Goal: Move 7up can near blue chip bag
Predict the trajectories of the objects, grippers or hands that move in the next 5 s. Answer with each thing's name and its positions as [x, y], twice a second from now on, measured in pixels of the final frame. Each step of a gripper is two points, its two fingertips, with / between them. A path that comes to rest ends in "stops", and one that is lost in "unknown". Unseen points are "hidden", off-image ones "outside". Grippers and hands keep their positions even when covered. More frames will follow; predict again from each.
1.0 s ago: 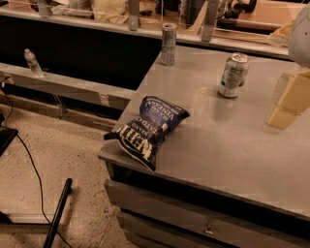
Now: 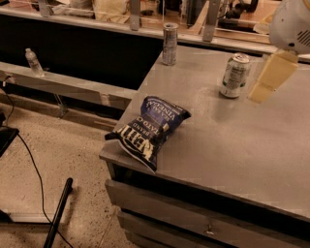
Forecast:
silver and green 7up can: [234, 76] [234, 76] [234, 76] [234, 76] [233, 76] [234, 74] [228, 74] [207, 79] [184, 88] [180, 89] [180, 88]
robot gripper with yellow fingers: [253, 100]/[254, 29] [240, 86]/[249, 24] [233, 81]/[245, 31] [231, 80]/[241, 43] [228, 78]/[237, 56] [229, 74]/[234, 58] [225, 71]/[229, 58] [204, 77]/[208, 62] [181, 91]/[183, 71] [177, 92]/[180, 71] [176, 90]/[178, 69]

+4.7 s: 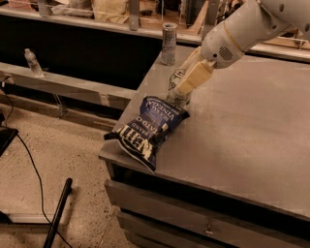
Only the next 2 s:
robot gripper with yellow fingers: [176, 92]/[179, 71] [175, 89]/[178, 68] [183, 90]/[184, 61] [195, 91]/[195, 52] [207, 93]/[205, 43]

